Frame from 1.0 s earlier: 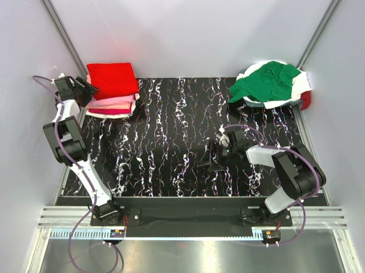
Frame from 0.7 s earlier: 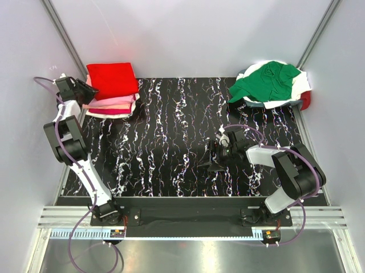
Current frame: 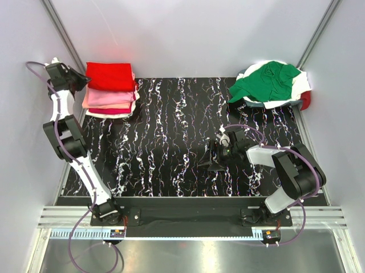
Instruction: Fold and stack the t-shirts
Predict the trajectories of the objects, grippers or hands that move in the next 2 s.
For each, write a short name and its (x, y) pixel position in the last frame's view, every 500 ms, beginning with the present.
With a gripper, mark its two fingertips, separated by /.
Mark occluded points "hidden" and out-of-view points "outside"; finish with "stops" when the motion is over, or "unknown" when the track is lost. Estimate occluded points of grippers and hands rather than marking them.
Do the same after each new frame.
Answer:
left gripper: (90, 79)/(89, 81) (88, 83)/(90, 87) (93, 92)/(102, 102) (98, 101)/(114, 117) (107, 126)/(125, 137)

